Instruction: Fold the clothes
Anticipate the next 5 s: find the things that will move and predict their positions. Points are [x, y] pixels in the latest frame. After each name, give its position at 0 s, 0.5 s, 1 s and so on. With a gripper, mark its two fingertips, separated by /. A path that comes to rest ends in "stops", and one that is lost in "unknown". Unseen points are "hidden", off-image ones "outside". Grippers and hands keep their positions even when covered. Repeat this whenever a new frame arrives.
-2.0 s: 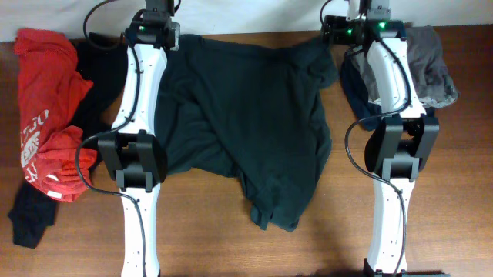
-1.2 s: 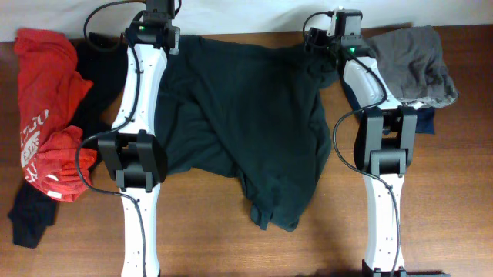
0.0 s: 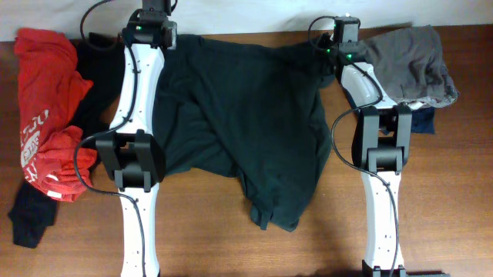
dark green t-shirt: [249, 114] [246, 106] [239, 108] [240, 120] [242, 127] [242, 129] [242, 132] stops
robot's left gripper: [152, 32]/[152, 32] [129, 22]/[129, 22] [111, 10]/[111, 10] [108, 41]/[108, 41] [115, 61]/[115, 61] [114, 63]/[114, 63] [112, 65]/[112, 65] [120, 64]/[120, 64] [131, 86]/[131, 86] [119, 84]/[142, 86] [81, 42]/[125, 43]
robot's right gripper: [324, 41]/[325, 41] [357, 12]/[357, 12] [356, 36]/[356, 36] [359, 53]/[359, 53] [360, 52]/[361, 52] [347, 48]/[348, 48] [355, 75]/[355, 75] [340, 93]/[340, 93] [342, 109]/[342, 109] [336, 115]/[350, 116] [358, 64]/[389, 67]

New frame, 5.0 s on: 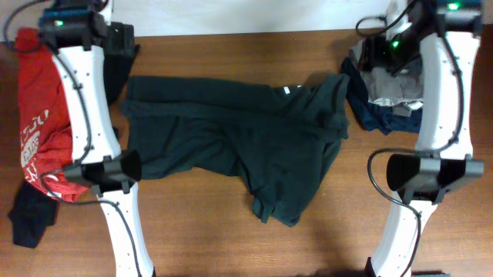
robot's left gripper: [81, 42]/[125, 43] [40, 38]/[99, 35] [88, 133]/[134, 123] [110, 165]/[149, 155] [123, 172]/[151, 163] [139, 181]/[145, 179] [141, 173]/[141, 173] [141, 169]/[141, 169] [141, 167]/[141, 167] [137, 160]/[137, 160] [130, 156]/[130, 156]
robot's right gripper: [358, 64]/[389, 67] [381, 78]/[420, 82] [325, 160]/[356, 164] [307, 177]/[334, 180] [306, 181]/[333, 184] [306, 181]/[333, 184] [297, 194]/[322, 196] [290, 214]/[309, 217] [290, 207]/[292, 207] [324, 208]/[324, 208] [342, 175]/[342, 175]

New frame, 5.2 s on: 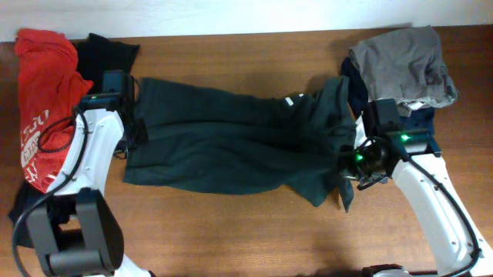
robot's left gripper: [127, 148]/[127, 148] [126, 150]/[126, 150] [133, 166]/[133, 166] [148, 176]/[148, 176] [149, 171]/[149, 171] [147, 180]/[158, 177] [138, 181]/[157, 178] [128, 183]/[150, 179] [141, 183]/[141, 183] [140, 180]/[140, 180] [134, 168]/[134, 168]
robot's right gripper: [345, 170]/[345, 170] [336, 180]/[368, 187] [321, 224]/[341, 227] [310, 214]/[328, 219] [309, 210]/[326, 215] [309, 210]/[326, 215] [309, 210]/[326, 215] [309, 210]/[326, 215] [313, 210]/[324, 213] [324, 210]/[325, 210] [334, 198]/[334, 198]

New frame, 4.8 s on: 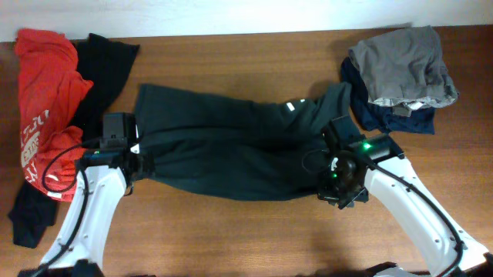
robot's left gripper: [136, 169]/[136, 169] [129, 163]/[129, 163] [128, 137]/[128, 137] [134, 125]/[134, 125] [141, 120]/[141, 120] [134, 126]/[154, 121] [123, 117]/[157, 109] [123, 117]/[157, 109] [123, 117]/[157, 109] [124, 123]/[159, 116] [125, 126]/[160, 121]
robot's right gripper: [330, 197]/[331, 197] [340, 191]/[340, 192] [335, 174]/[335, 174] [344, 146]/[344, 146] [332, 149]/[332, 149] [322, 142]/[348, 144] [336, 127]/[358, 130] [332, 135]/[332, 135] [330, 139]/[330, 139] [324, 111]/[348, 114] [323, 117]/[351, 119]

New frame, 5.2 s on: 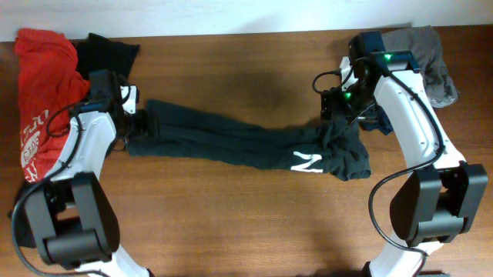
dark green t-shirt: [253, 144] [253, 144] [253, 144] [241, 142] [215, 137] [216, 137] [229, 140] [234, 141] stops
robot's left gripper: [122, 132]/[157, 128] [121, 142]/[152, 137] [144, 127]/[166, 124] [158, 132]/[158, 132] [113, 108]/[114, 108] [141, 104]/[142, 104] [171, 120]/[172, 121] [180, 116]/[202, 124] [193, 119]/[201, 122] [186, 120]/[201, 126] [194, 120]/[194, 120]

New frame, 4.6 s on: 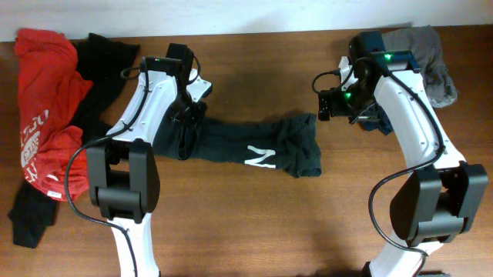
dark green t-shirt: [236, 141] [236, 139] [236, 139] [235, 139] [235, 138] [240, 138] [254, 136] [246, 132] [239, 128] [228, 124] [206, 123]
robot's left gripper: [188, 121]/[199, 125] [195, 117]/[195, 117] [215, 114]/[215, 114] [208, 106]/[238, 118] [180, 66]/[216, 79] [124, 59]/[163, 65] [99, 66]/[140, 67] stops
robot's right gripper: [320, 116]/[353, 117] [320, 116]/[353, 117] [320, 116]/[353, 117] [314, 118]/[348, 118] [298, 139]/[326, 140] [299, 148]/[310, 150] [325, 140]/[326, 140] [334, 120]/[334, 120] [264, 96]/[264, 96] [226, 112]/[226, 112] [199, 107]/[200, 107]

